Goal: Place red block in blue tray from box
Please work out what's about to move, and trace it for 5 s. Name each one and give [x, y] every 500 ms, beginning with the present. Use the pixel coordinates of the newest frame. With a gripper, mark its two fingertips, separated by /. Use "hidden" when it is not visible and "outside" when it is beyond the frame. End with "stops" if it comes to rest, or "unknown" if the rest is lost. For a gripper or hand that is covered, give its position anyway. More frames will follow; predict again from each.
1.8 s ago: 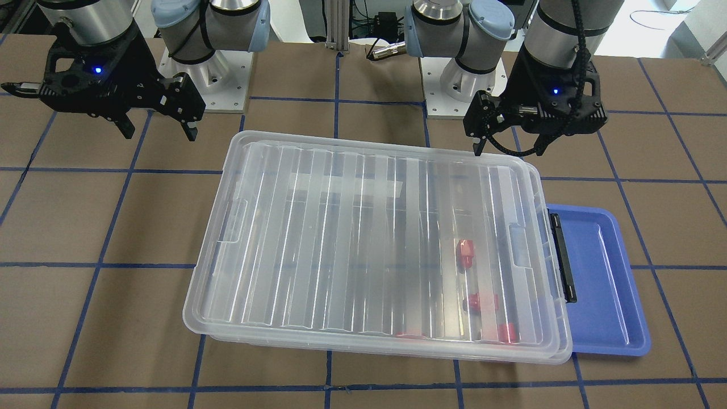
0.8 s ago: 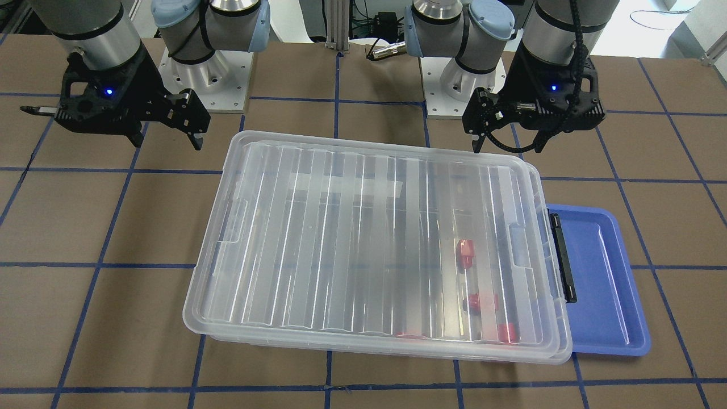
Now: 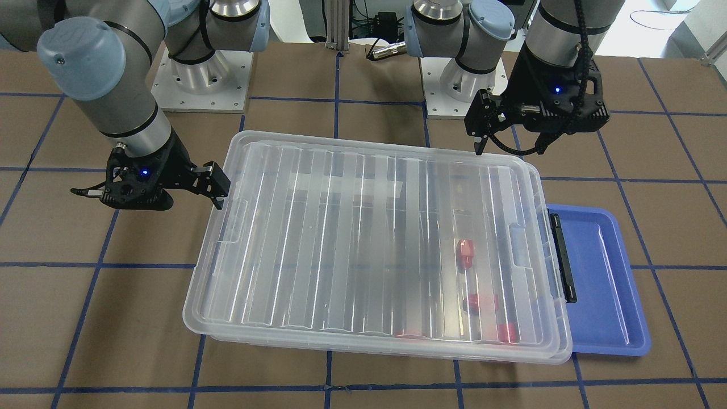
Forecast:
clear plastic box lid: [379, 242] [374, 241] [368, 241] [349, 240] [325, 239] [304, 237] [289, 236] [273, 235] [267, 235] [263, 234] [260, 234]
robot's left gripper: [535, 151]/[479, 152] [535, 152]/[479, 153] [535, 152]/[480, 152] [529, 154]/[474, 154] [525, 157]/[471, 157] [519, 163]/[466, 163] [517, 170]/[464, 170] [516, 174]/[464, 174] [517, 175]/[464, 175] [516, 176]/[464, 176] [513, 183]/[462, 181]
robot's right gripper: [219, 206]/[171, 204] [222, 217]/[174, 216] [216, 218]/[168, 219] [195, 220]/[146, 222] [168, 222]/[115, 225] [142, 221]/[88, 227] [127, 220]/[73, 226] [115, 217]/[60, 224] [103, 215]/[47, 224] [100, 215]/[44, 223] [95, 210]/[37, 217]

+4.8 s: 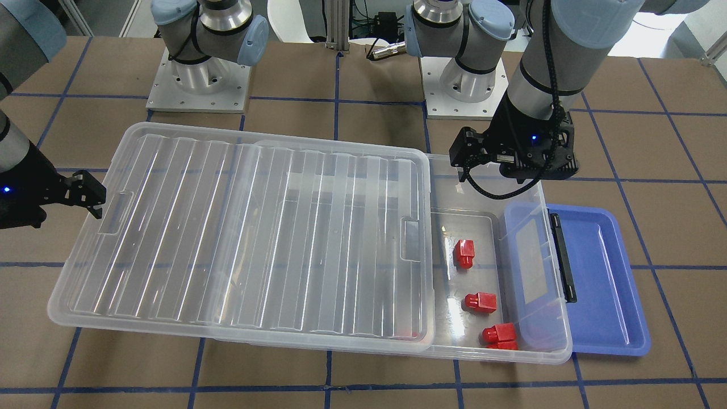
robot's left gripper: [515, 180]/[463, 179] [511, 194]/[461, 191] [507, 208]/[458, 205] [503, 218]/[456, 214] [502, 226]/[457, 223] [498, 235]/[454, 232] [491, 238]/[450, 235] [488, 244]/[447, 241] [484, 247]/[446, 245] [481, 253]/[447, 251] [471, 250]/[456, 250]
robot's right gripper: [98, 214]/[41, 222] [79, 182]/[18, 186] [82, 170]/[21, 168] [87, 173]/[27, 171] [86, 171]/[26, 168] [90, 166]/[29, 162] [96, 162]/[35, 158] stops

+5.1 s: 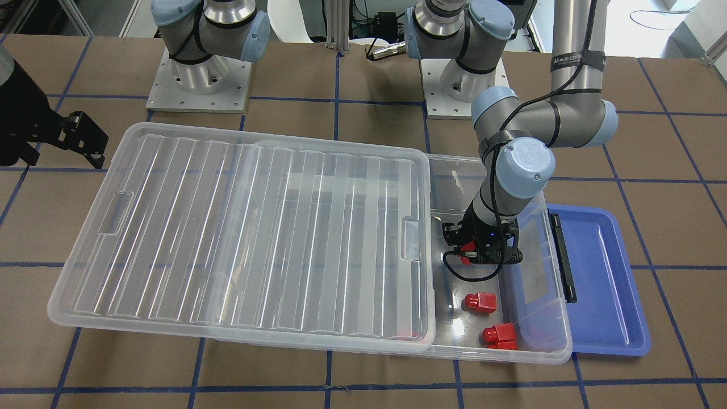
clear plastic box lid: [260, 234] [260, 234] [260, 234] [260, 234] [260, 234] [271, 235] [289, 236] [309, 238] [337, 239] [354, 240] [367, 241]
red block: [467, 251] [513, 237] [570, 232] [605, 250] [595, 272] [587, 283] [581, 284] stops
robot's left gripper: [472, 249]/[457, 249] [500, 226]/[483, 226] [578, 224]/[558, 223] [620, 248]/[602, 246] [602, 276]/[586, 274] [592, 279]/[577, 276] [614, 265]/[573, 257] [628, 230]/[578, 219] [591, 195]/[534, 188] [542, 169]/[485, 165] [537, 163]/[481, 162]
robot's right gripper: [99, 164]/[38, 160] [97, 160]/[36, 156] [106, 155]/[45, 150] [111, 163]/[51, 155] [76, 172]/[18, 165] [83, 197]/[30, 190] [103, 210]/[49, 205] [135, 216]/[80, 213] [164, 220]/[109, 218] [187, 220]/[133, 218] [202, 219]/[149, 217]

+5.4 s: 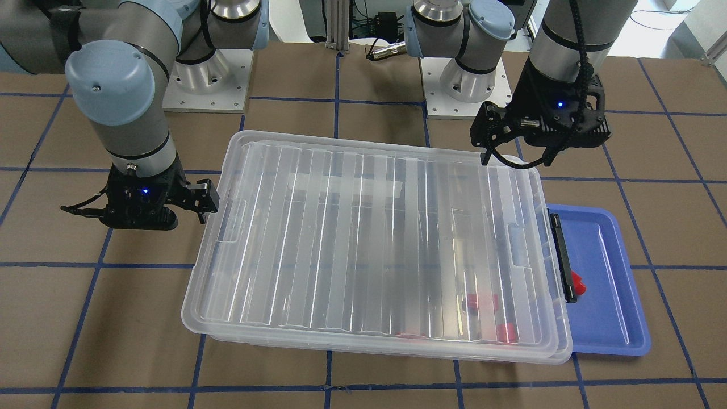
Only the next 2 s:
robot's right gripper: [201, 219]/[148, 217] [194, 198]/[136, 196] [190, 157]/[128, 153] [195, 141]/[135, 136] [193, 140]/[133, 135]

